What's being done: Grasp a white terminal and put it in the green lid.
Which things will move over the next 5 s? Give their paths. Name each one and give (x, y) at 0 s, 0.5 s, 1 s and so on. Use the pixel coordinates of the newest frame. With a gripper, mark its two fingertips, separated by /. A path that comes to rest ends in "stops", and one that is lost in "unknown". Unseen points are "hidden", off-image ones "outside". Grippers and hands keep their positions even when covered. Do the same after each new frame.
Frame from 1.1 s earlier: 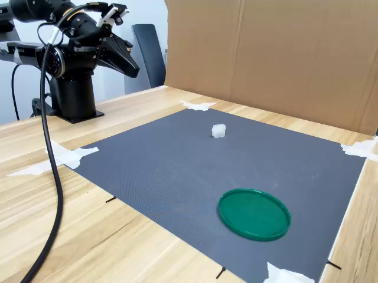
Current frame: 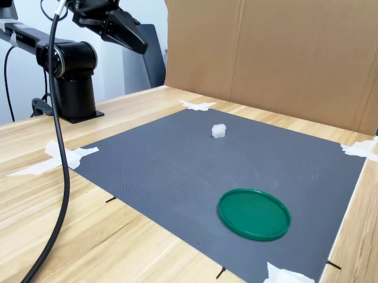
black robot gripper: (144, 50)/(146, 48) (156, 38)/(158, 37) (172, 44)/(169, 41) (188, 51)/(179, 46) (208, 57)/(194, 51) (244, 61)/(229, 54) (241, 83)/(223, 75) (234, 99)/(215, 91) (229, 113)/(209, 103) (225, 124)/(205, 113) (221, 133)/(203, 121)

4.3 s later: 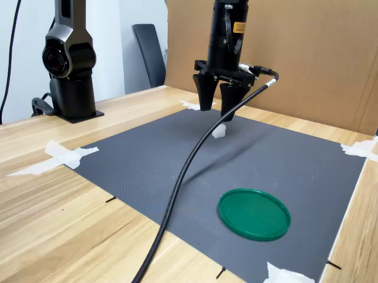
white terminal: (219, 131) hidden hidden hidden (219, 131) (217, 128) (216, 124) (233, 151) (244, 186) (246, 201) (246, 200)
black robot gripper: (226, 121)/(206, 110) (223, 129)/(204, 118) (219, 138)/(202, 126) (219, 140)/(204, 129) (223, 137)/(210, 129) (220, 133)/(212, 126) (215, 128)/(214, 123) (229, 157)/(232, 150) (240, 194)/(244, 185) (242, 209)/(246, 200) outside

